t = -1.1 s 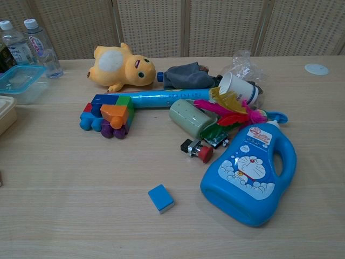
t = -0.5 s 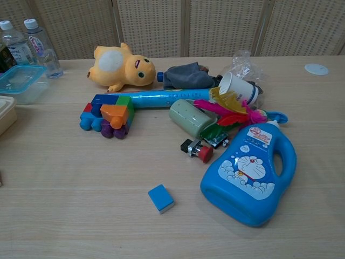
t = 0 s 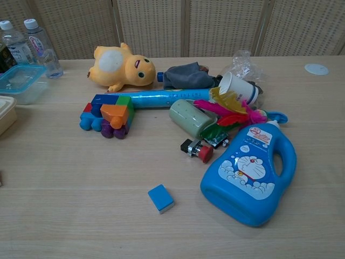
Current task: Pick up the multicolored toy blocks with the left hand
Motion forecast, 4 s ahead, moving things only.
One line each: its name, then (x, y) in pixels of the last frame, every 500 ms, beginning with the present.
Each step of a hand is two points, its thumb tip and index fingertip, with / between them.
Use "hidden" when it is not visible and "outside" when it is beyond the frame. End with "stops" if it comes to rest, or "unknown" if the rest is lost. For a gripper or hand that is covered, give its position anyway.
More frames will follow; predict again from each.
multicolored toy blocks: (108, 115) (108, 115) (108, 115) (108, 115) (107, 118) (104, 122) (99, 106) (67, 48) (26, 0)
long blue tube: (158, 99) (158, 99) (160, 99) (163, 98) (166, 98) stops
five-fingered robot hand: outside (34, 107)/(63, 69) (73, 120)/(101, 82) (100, 128)/(124, 93) (106, 134)/(127, 98) (104, 132)/(122, 101) (100, 114)/(115, 83) (95, 88)/(108, 54) outside

